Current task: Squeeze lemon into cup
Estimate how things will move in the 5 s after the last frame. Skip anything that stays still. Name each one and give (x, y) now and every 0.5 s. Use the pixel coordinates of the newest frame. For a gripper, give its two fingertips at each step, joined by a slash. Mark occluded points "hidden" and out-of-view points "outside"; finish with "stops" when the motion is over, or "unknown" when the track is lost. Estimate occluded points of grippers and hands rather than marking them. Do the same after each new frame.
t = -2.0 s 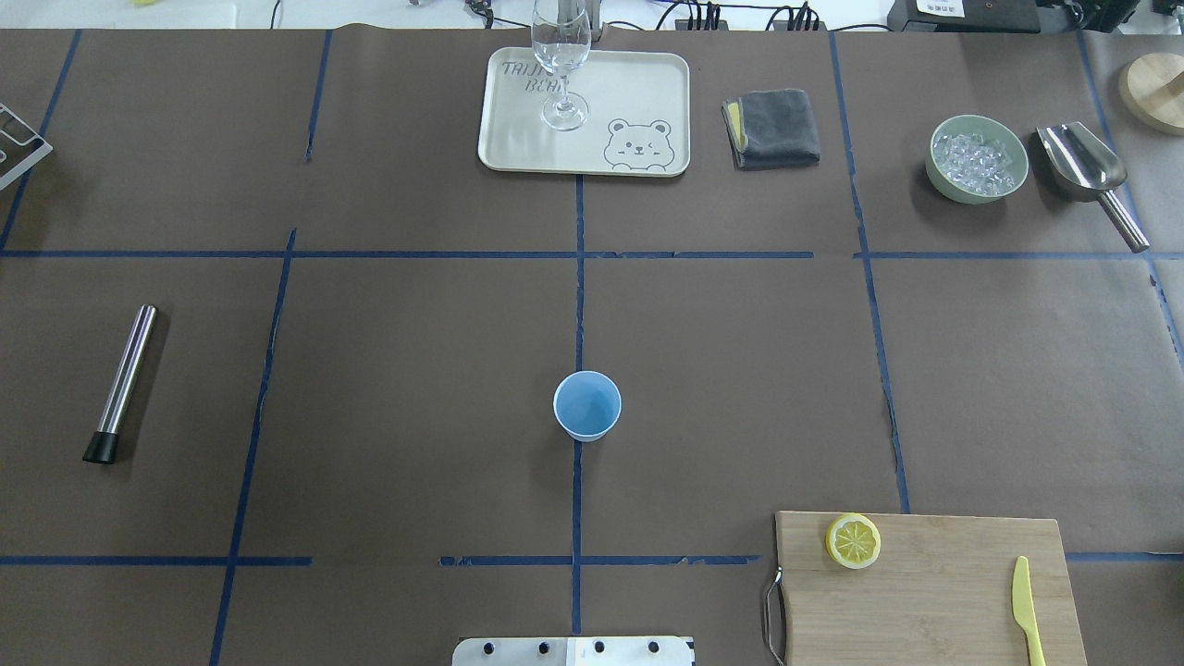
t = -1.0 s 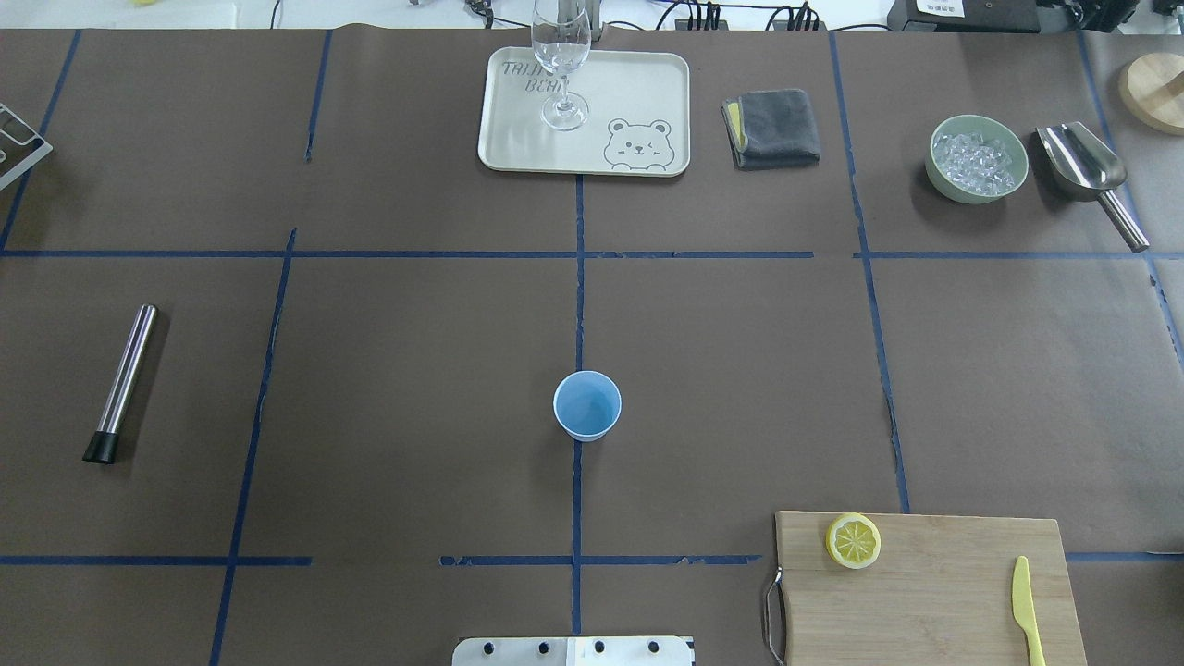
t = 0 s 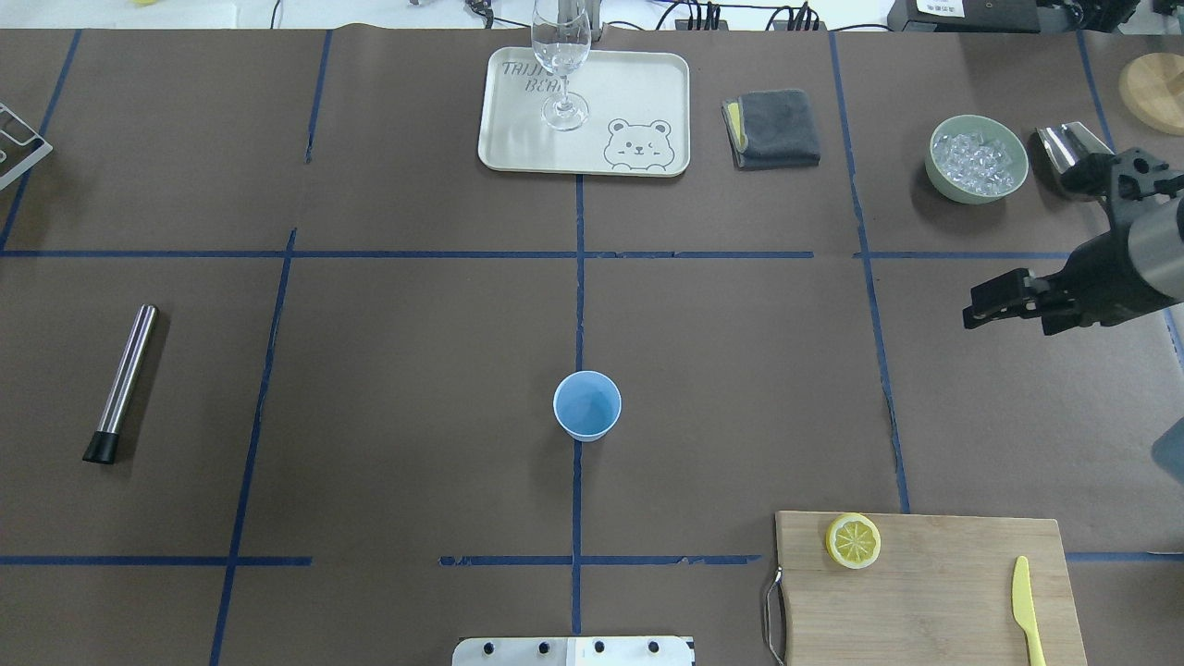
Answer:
robot's right gripper: (966, 322)/(1039, 327) (859, 414)/(936, 422) (808, 500)/(885, 506) (825, 531)/(897, 534) (825, 547)/(897, 547) (821, 548)/(893, 548) (814, 545)/(886, 544) (815, 542)/(887, 542) (819, 539)/(879, 540) (824, 537)/(872, 537) (825, 531)/(872, 532)

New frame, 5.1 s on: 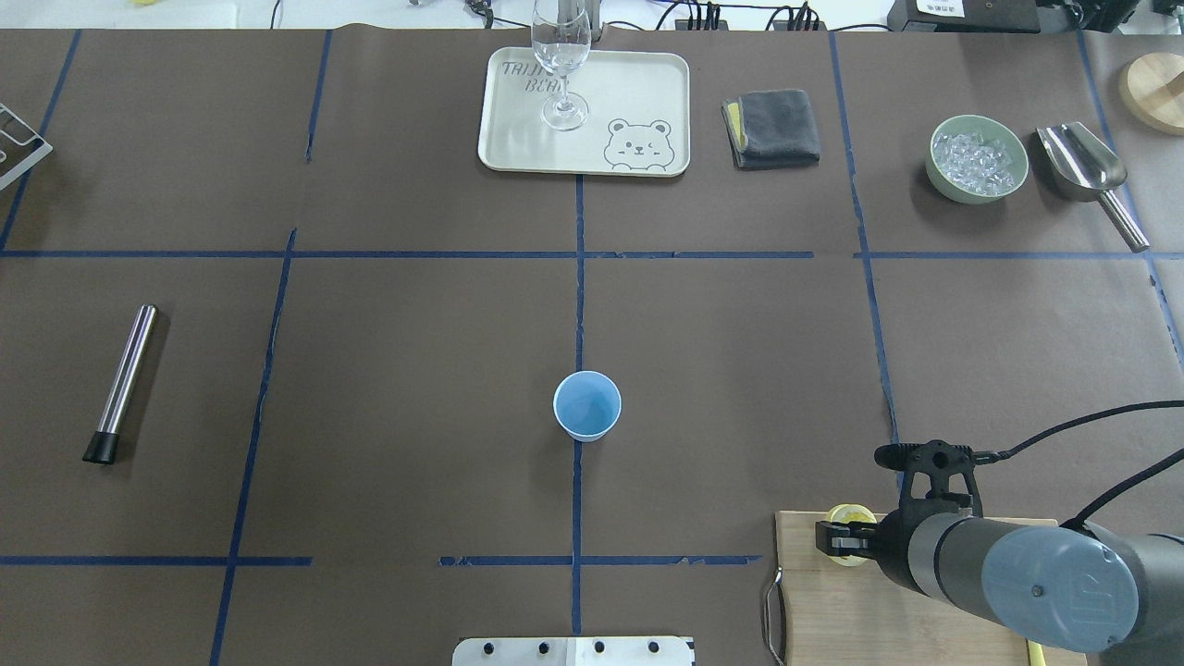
yellow lemon slice: (851, 531) (847, 527) (843, 523) (770, 477) (697, 431) (624, 385) (606, 391) (594, 404) (586, 413) stops
robot's left gripper: outside outside outside outside outside outside outside outside outside outside outside/(30, 237)
robot's right gripper: (826, 530)/(872, 531) (828, 525)/(866, 526) (823, 522)/(862, 523) (834, 489)/(877, 495) (724, 422)/(770, 432) (600, 371)/(645, 380) (576, 380)/(620, 389) (561, 391)/(607, 400) (556, 391)/(619, 402) (574, 365)/(652, 380) (689, 285)/(768, 288)

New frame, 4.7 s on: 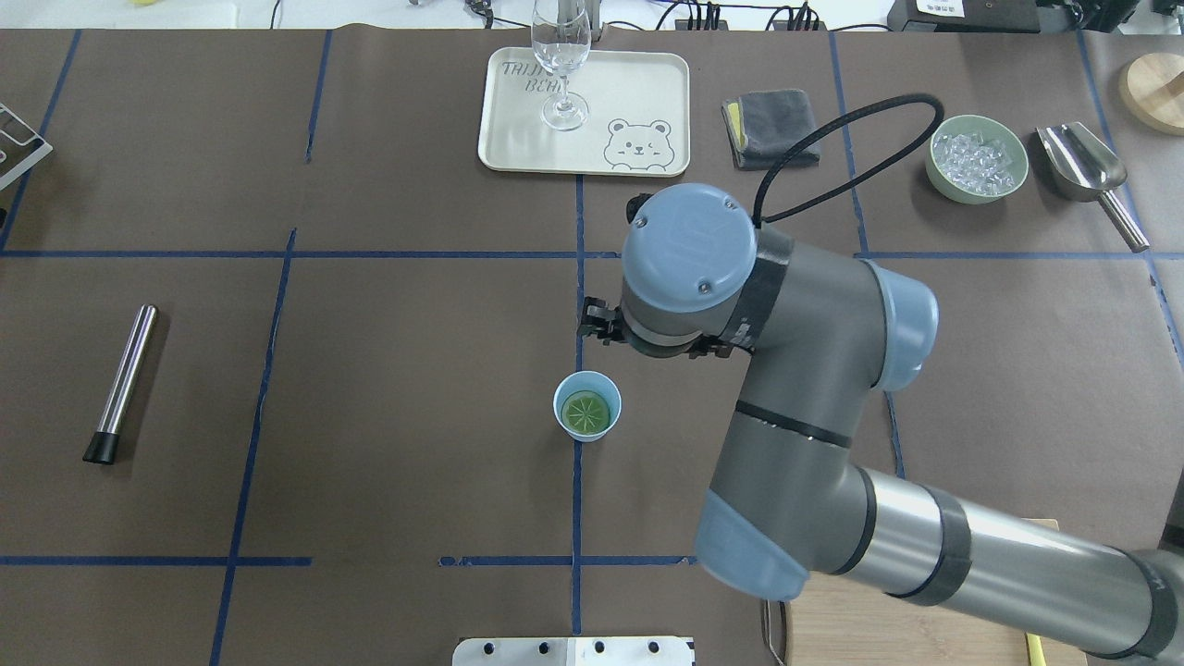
steel muddler with black tip: (120, 385) (120, 385) (120, 385) (120, 385) (120, 385) (122, 385) (125, 383) (141, 357) (217, 239) (328, 192) (428, 209)
robot's left gripper: outside/(1, 220) outside/(54, 243) (33, 275)/(112, 285) (75, 315)/(144, 323) (91, 332)/(157, 340) (109, 341)/(169, 347) (134, 345)/(154, 347) (155, 301)/(175, 306) (233, 185)/(255, 192) (342, 134)/(366, 137) (411, 160)/(435, 164)
robot's right gripper: (610, 339)/(688, 351) (744, 253)/(824, 252) (946, 187)/(1027, 178) (1062, 172)/(1139, 165) (1077, 172)/(1153, 167) (1082, 166)/(1158, 161) (1082, 165)/(1158, 161) (1090, 170)/(1167, 166) (1126, 208)/outside outside outside

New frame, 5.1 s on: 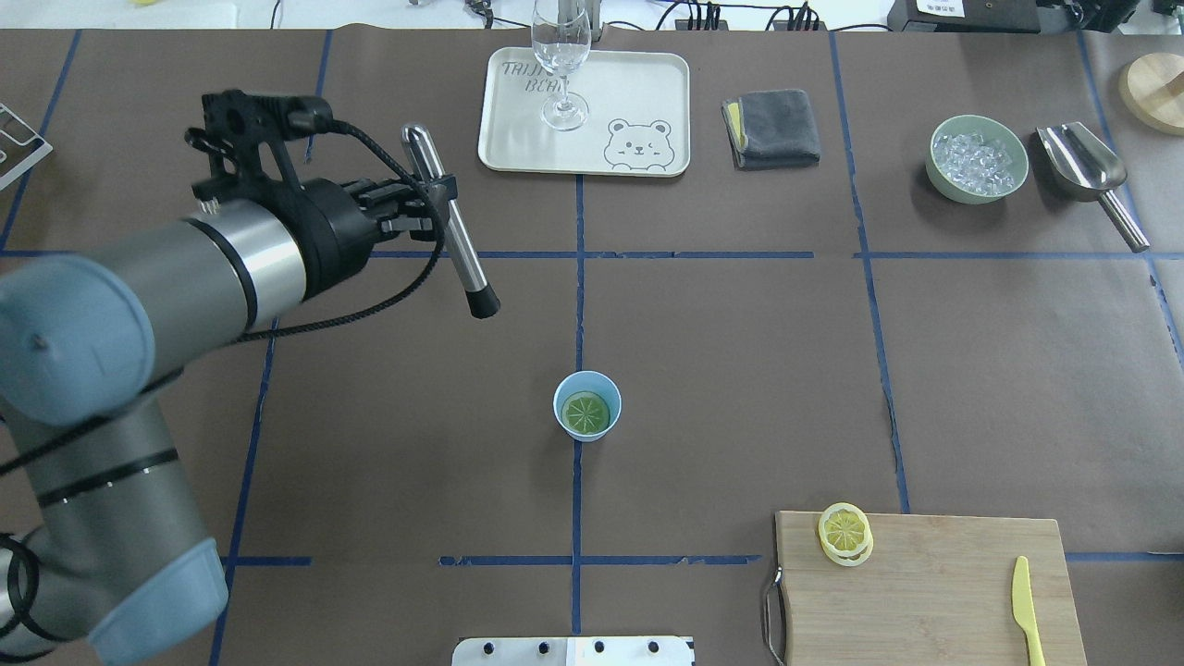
steel muddler with black tip: (450, 222) (493, 263) (536, 305) (561, 332) (567, 344) (572, 354) (573, 358) (562, 334) (493, 304) (333, 328) (221, 347)
robot's left gripper: (429, 181)/(453, 184) (495, 252)/(519, 253) (538, 285)/(561, 287) (544, 301)/(567, 304) (552, 313)/(574, 317) (555, 323)/(577, 326) (555, 329)/(577, 333) (559, 293)/(583, 299) (481, 255)/(503, 261) (320, 278)/(338, 282) (203, 302)/(222, 306)

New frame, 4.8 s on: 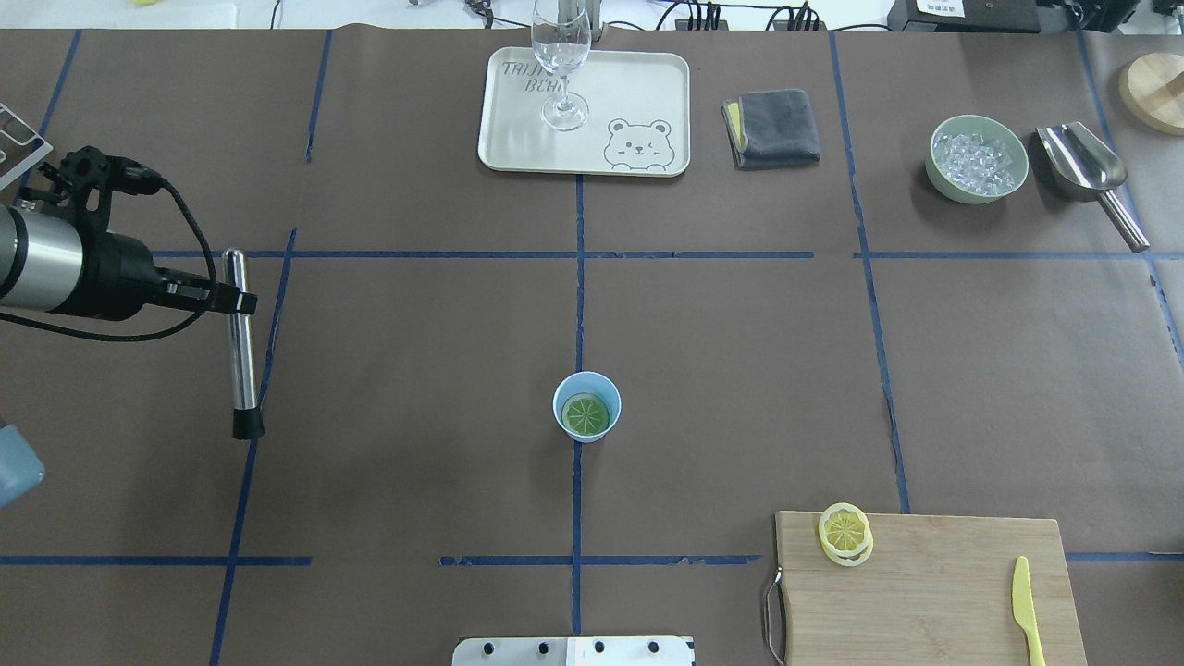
steel muddler with black tip: (240, 346) (182, 349) (136, 366) (100, 384) (104, 388) stops
robot's left gripper: (233, 300)/(252, 304) (150, 305)/(171, 310) (105, 326)/(127, 333) (108, 342)/(131, 345) (104, 347)/(127, 349) (85, 337)/(150, 343) (83, 299)/(156, 308) outside/(2, 216) outside outside outside

